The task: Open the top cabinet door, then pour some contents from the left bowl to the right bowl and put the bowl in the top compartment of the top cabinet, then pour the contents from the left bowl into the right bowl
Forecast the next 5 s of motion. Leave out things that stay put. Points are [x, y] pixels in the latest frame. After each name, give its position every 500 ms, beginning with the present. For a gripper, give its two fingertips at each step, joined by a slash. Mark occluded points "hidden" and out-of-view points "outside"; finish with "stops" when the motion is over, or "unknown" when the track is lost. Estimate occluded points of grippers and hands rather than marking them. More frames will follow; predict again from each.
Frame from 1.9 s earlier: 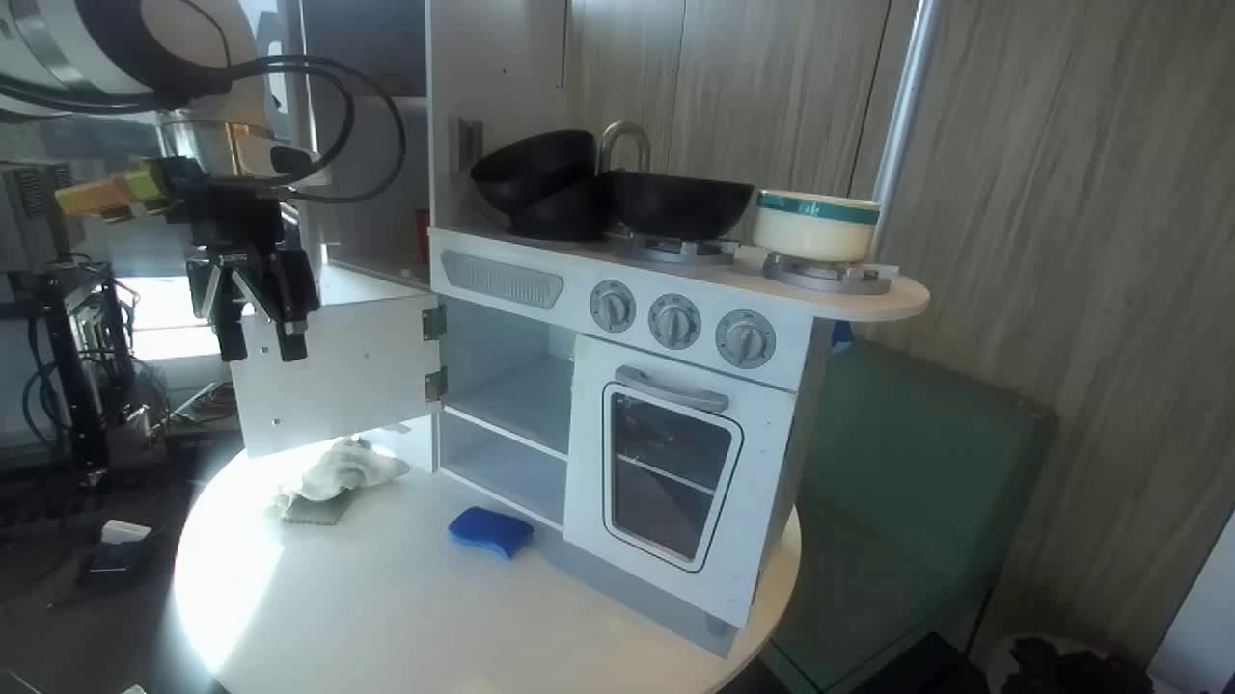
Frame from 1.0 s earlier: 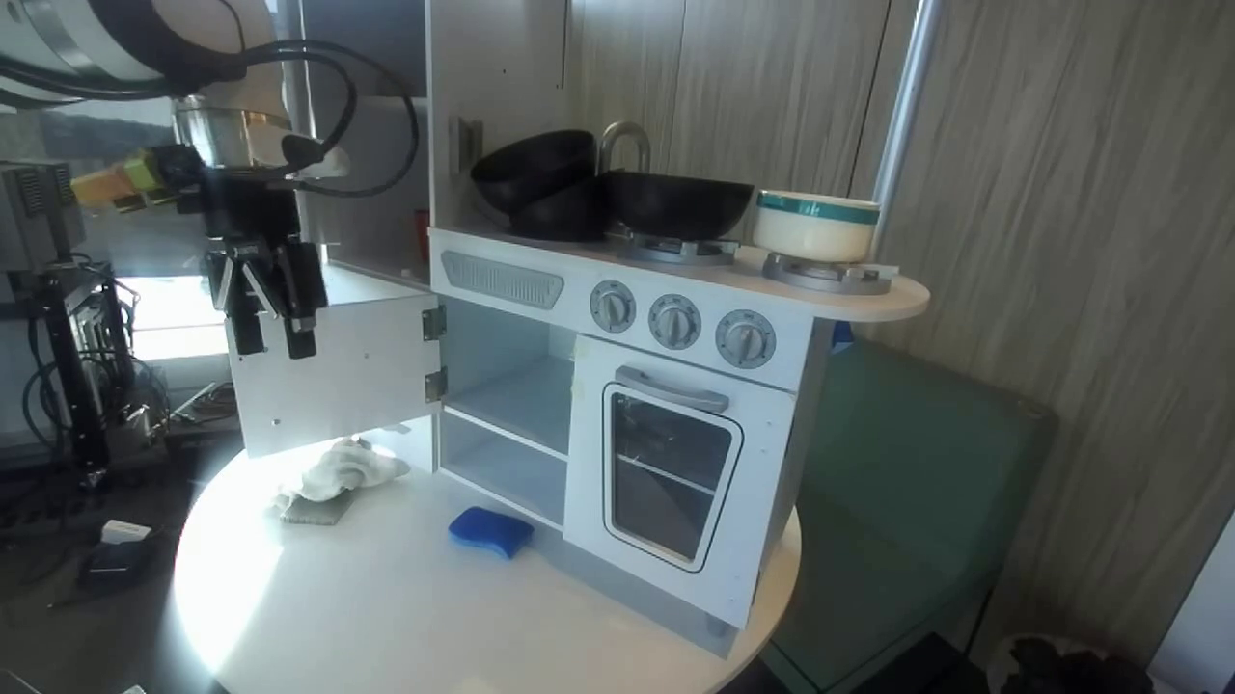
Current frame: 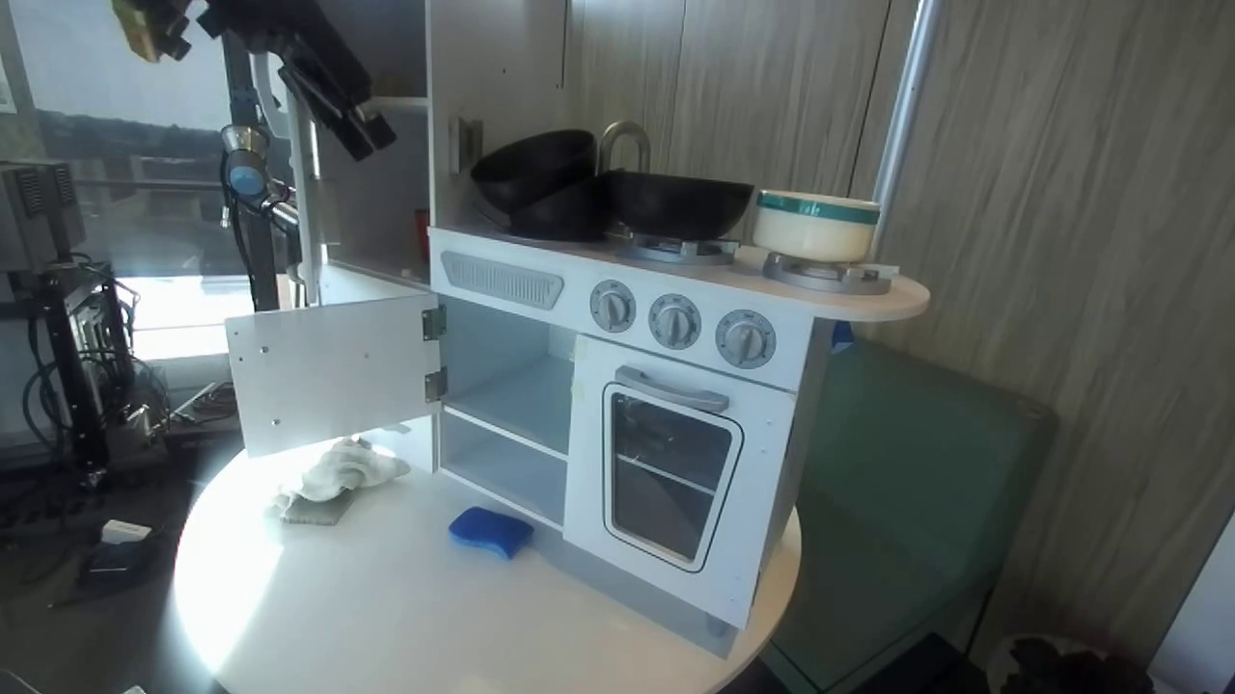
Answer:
white cabinet door with dispenser: [295, 131] [278, 131] [233, 129] [200, 126] stops
gripper: [391, 141]/[368, 155] [401, 92]/[374, 104] [275, 117]/[243, 124] [177, 130]/[139, 143] [302, 101]/[260, 118] [327, 73]/[285, 89] [343, 78]/[305, 98] [356, 93]/[322, 112] [442, 85]/[412, 109] [533, 107]/[498, 128] [596, 116]/[550, 133]

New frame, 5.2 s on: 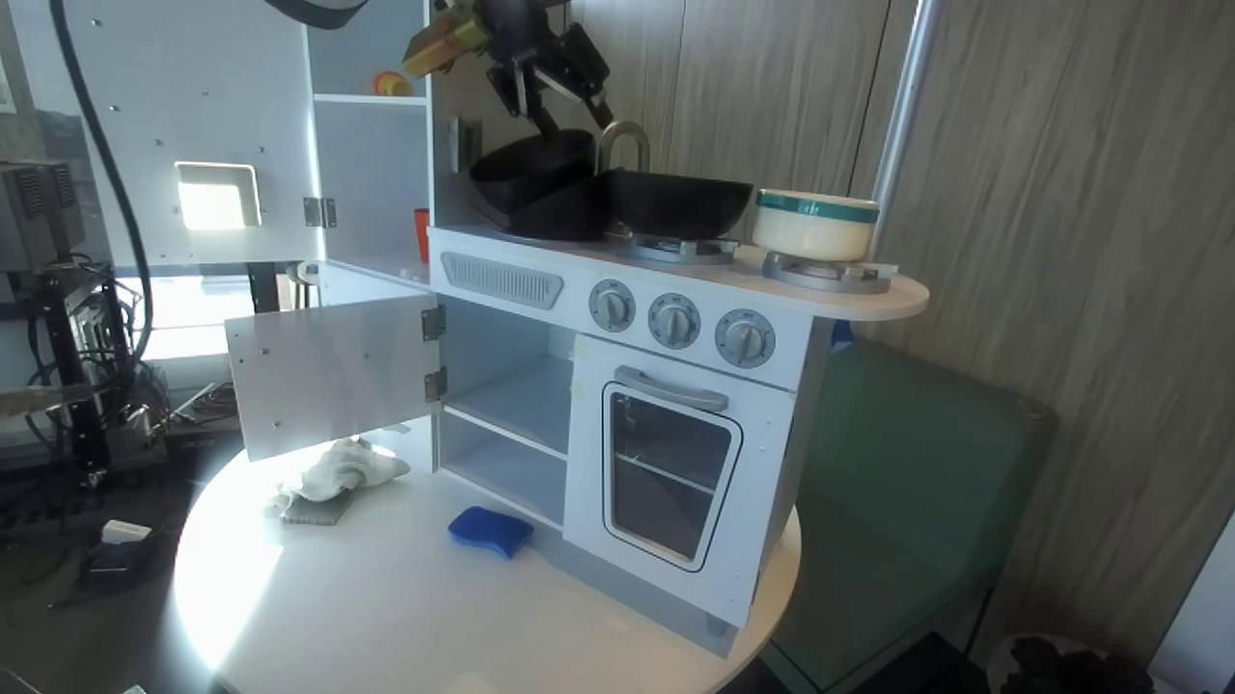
black bowl: [535, 172] [535, 172] [543, 177] [552, 183] [550, 172] [553, 144] [567, 119] [585, 111] [648, 66] [704, 47] [720, 44]
gripper: [605, 123]/[557, 138] [611, 138]/[559, 154] [614, 154]/[581, 163] [605, 162]/[599, 163] [600, 155]/[597, 156] [603, 122]/[600, 123] [624, 91]/[621, 93] [632, 92]/[629, 94] [688, 19]/[685, 22] outside outside

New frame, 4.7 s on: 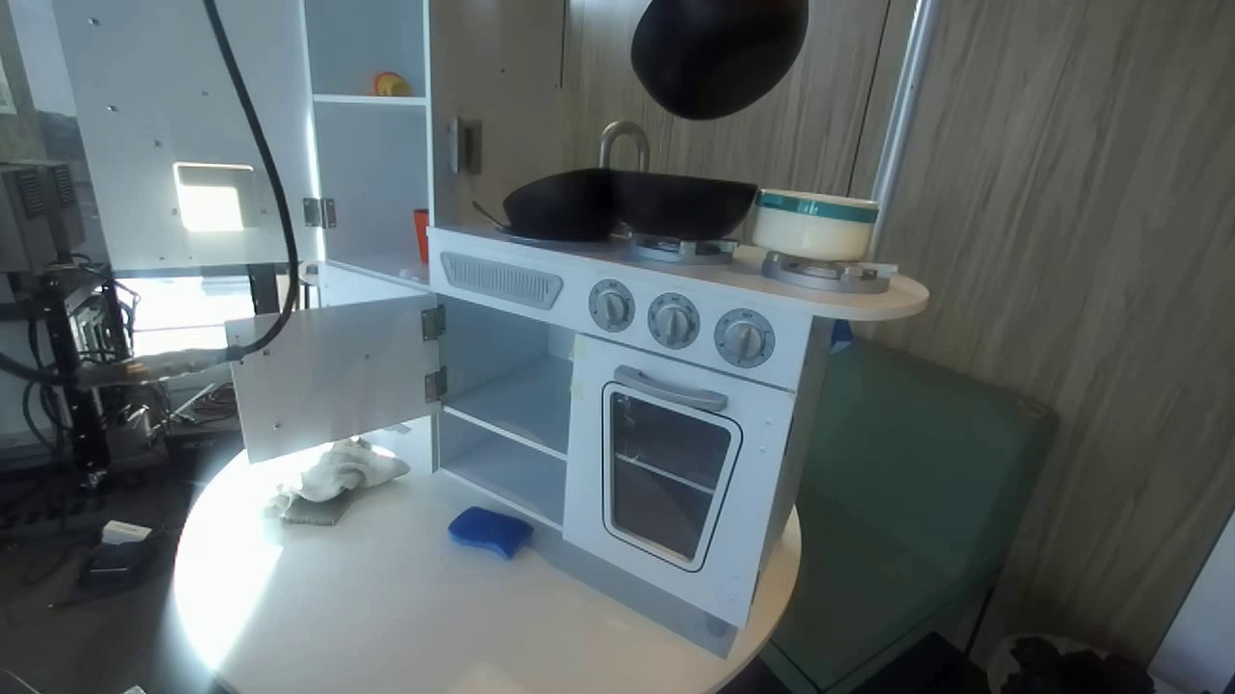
black bowl: [720, 44] [720, 44] [723, 43] [714, 52] [677, 81] [668, 89] [700, 64] [711, 35] hidden hidden [428, 0]
gripper: outside outside outside outside [706, 7]/[705, 12] [650, 28]/[651, 33] outside outside outside outside outside

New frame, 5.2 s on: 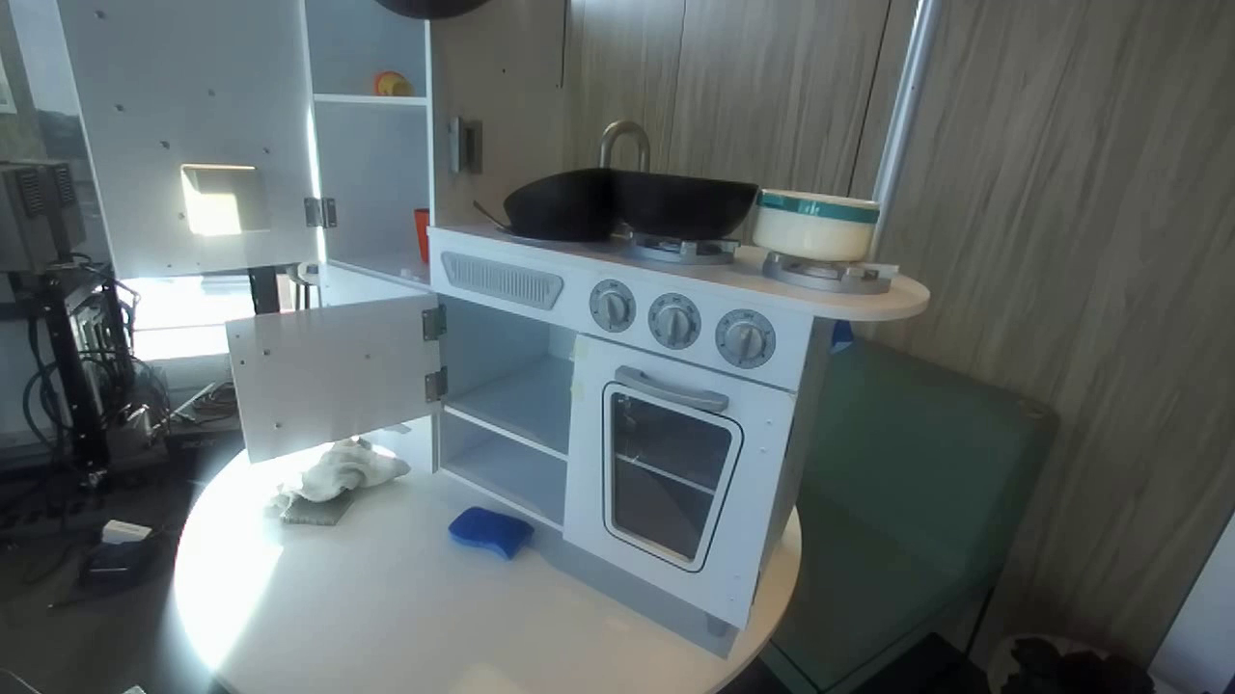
white cabinet door with dispenser: [197, 125] [199, 127] [203, 127] [208, 127] [216, 129] [225, 131] [222, 129] [220, 129] [223, 131] [227, 131] [236, 131]
black bowl: [428, 0] [309, 11] [228, 23] [291, 36] [346, 47] [390, 58] stops
gripper: outside outside [286, 9]/[284, 9] [345, 21]/[342, 22] [394, 39]/[392, 39] [434, 53]/[432, 54] [429, 42]/[420, 45] [394, 2]/[372, 10] outside outside outside

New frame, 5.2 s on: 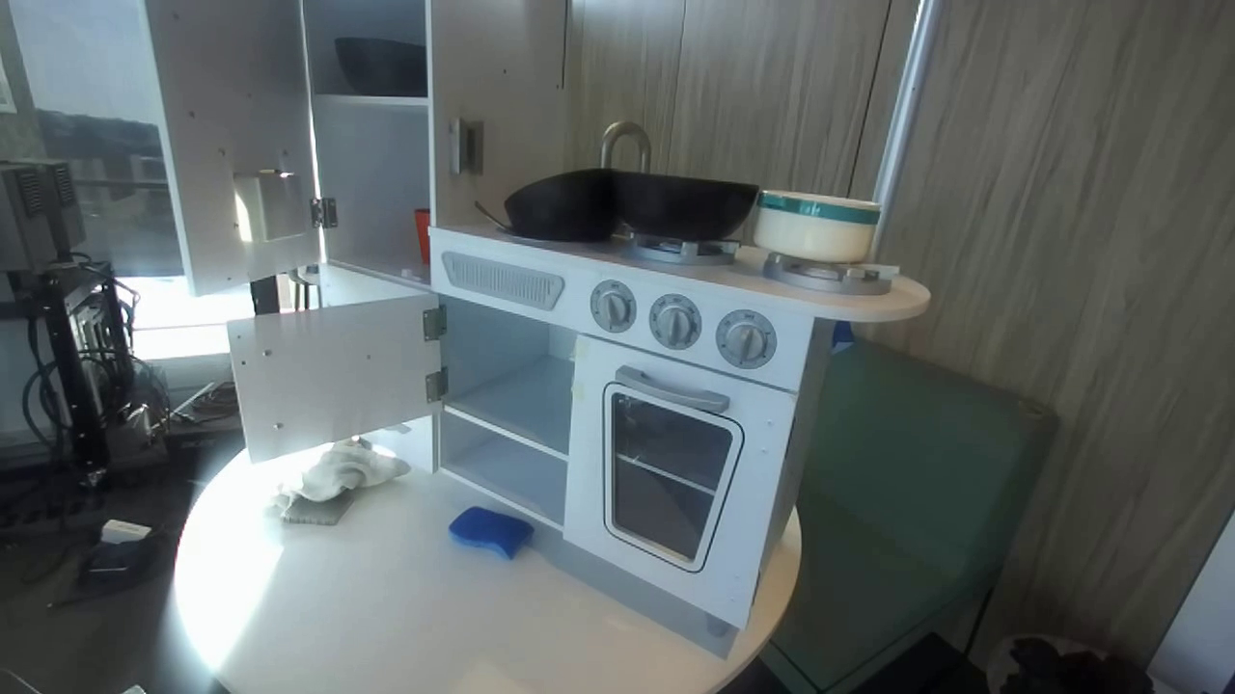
white cabinet door with dispenser: [239, 131] [251, 132] [274, 132] [312, 130] [352, 126] [363, 125] stops
gripper: outside outside outside outside outside outside/[394, 5] outside outside [476, 75]/[473, 99] [520, 149]/[515, 156] [542, 175]/[541, 176]

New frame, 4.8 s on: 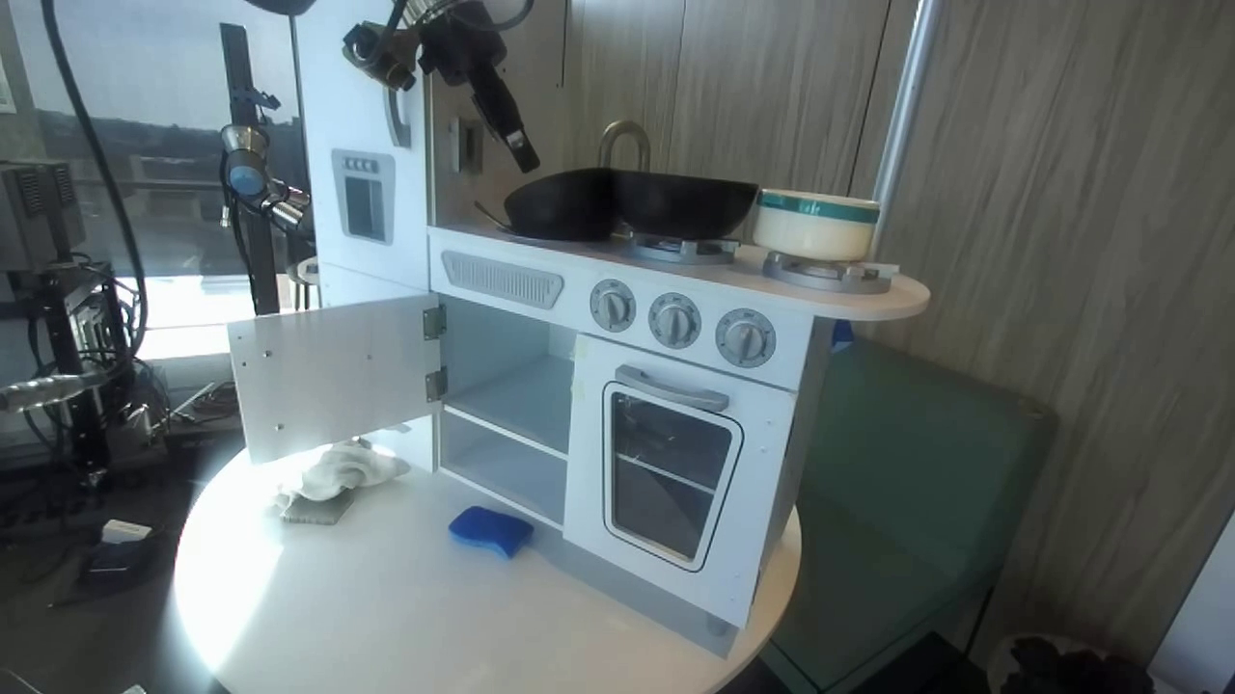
black bowl with sticker: [565, 204] [565, 204] [565, 206] [545, 192] [525, 177] [491, 169] [477, 163] [479, 187] [480, 189] [513, 85] [530, 16]
gripper: [534, 167]/[533, 169] [550, 182]/[549, 180] [558, 195]/[558, 194] [551, 193]/[551, 193] [522, 167]/[522, 167] [483, 154]/[483, 154] [458, 151]/[459, 151] [446, 183]/[448, 182] [440, 191]/[442, 190] [478, 64]/[480, 65] outside

